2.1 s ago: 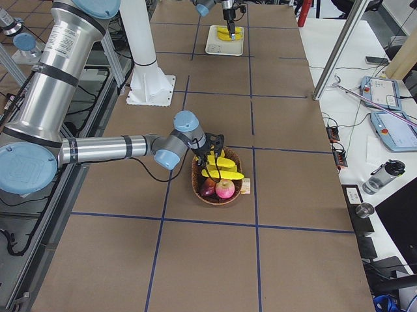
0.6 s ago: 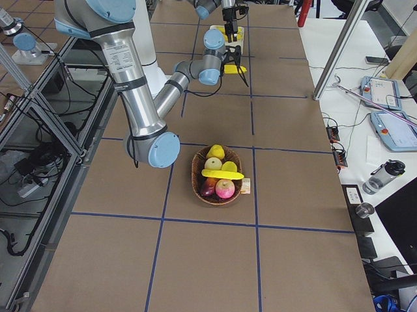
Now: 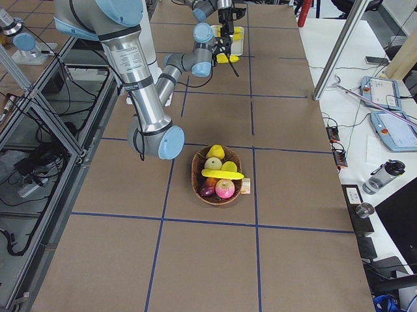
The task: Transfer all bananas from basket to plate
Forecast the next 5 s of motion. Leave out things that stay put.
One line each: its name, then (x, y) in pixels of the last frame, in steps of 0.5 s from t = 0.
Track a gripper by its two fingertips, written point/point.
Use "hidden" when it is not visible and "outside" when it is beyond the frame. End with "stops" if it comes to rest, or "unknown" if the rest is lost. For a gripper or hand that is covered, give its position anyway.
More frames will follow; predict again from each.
yellow banana: (227, 58) (226, 55) (225, 52) (224, 51) (228, 46) (233, 41) (235, 37) (233, 37) (231, 38) stops
robot's left gripper: (225, 48)/(230, 45) (221, 53)/(225, 50) (220, 57)/(224, 54) (222, 58)/(223, 57) (227, 56)/(228, 55) (233, 50)/(235, 50) (236, 42)/(237, 43) (234, 39)/(236, 41) (232, 38)/(234, 41) (231, 33)/(235, 39) (232, 31)/(236, 36)
robot's right gripper: (216, 56)/(216, 62) (215, 52)/(215, 58) (214, 49)/(214, 55) (213, 49)/(214, 55) (212, 43)/(213, 59) (213, 50)/(213, 67) (216, 56)/(216, 73) (218, 57)/(217, 74) (220, 59)/(220, 76) (227, 68)/(224, 85) (221, 100)/(220, 117)

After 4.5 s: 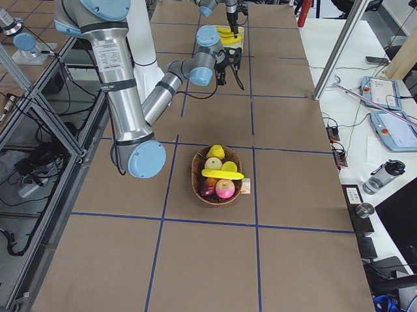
yellow banana: (222, 174) (222, 174) (222, 174) (222, 174) (222, 174) (222, 174) (230, 156) (237, 137) (240, 117) (235, 97) (231, 76)
robot's left gripper: (231, 33)/(235, 39) (232, 31)/(236, 36) (233, 32)/(237, 36) (233, 33)/(237, 36) (233, 33)/(237, 37) (233, 33)/(237, 37) (233, 33)/(237, 36) (233, 32)/(237, 36) (232, 37)/(236, 40) (229, 46)/(235, 46) (227, 50)/(232, 48)
robot's right gripper: (227, 67)/(224, 84) (221, 99)/(220, 116) (219, 136)/(219, 155) (219, 158)/(217, 177) (214, 165)/(212, 183) (211, 166)/(209, 182) (211, 166)/(210, 173) (216, 145)/(216, 153) (233, 106)/(232, 113) (228, 77)/(228, 84) (217, 65)/(217, 71)

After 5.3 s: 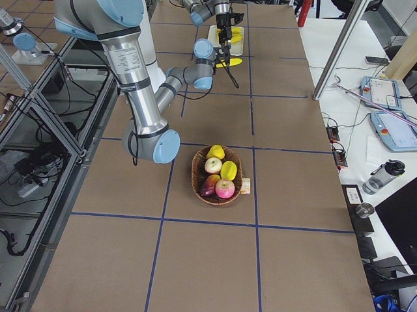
yellow banana: (228, 62) (226, 60) (225, 58) (226, 57) (228, 56) (230, 53) (234, 45) (234, 42) (231, 44) stops
robot's left gripper: (223, 53)/(228, 50) (223, 57)/(228, 55) (221, 62)/(226, 59) (222, 63)/(224, 62) (223, 62)/(225, 61) (231, 58)/(233, 58) (238, 48)/(240, 50) (233, 43)/(235, 45) (230, 43)/(232, 46) (230, 40)/(233, 45) (238, 23)/(239, 29)
robot's right gripper: (214, 62)/(215, 68) (211, 58)/(212, 64) (211, 57)/(211, 64) (211, 57)/(211, 64) (209, 52)/(210, 65) (210, 49)/(211, 65) (215, 48)/(216, 65) (222, 53)/(222, 70) (231, 65)/(230, 82) (240, 90)/(242, 106) (247, 124)/(254, 140)

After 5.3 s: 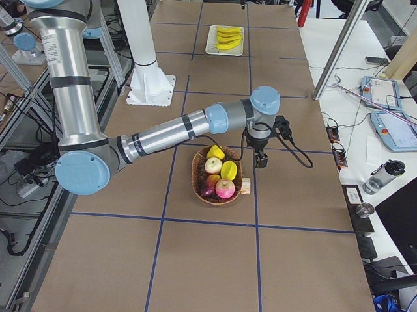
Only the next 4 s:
robot's left gripper: (243, 5)/(242, 11) outside outside stops
robot's right gripper: (249, 146)/(257, 165) (245, 164)/(252, 185) (240, 176)/(245, 198) (234, 191)/(236, 215) (230, 207)/(230, 231) stops

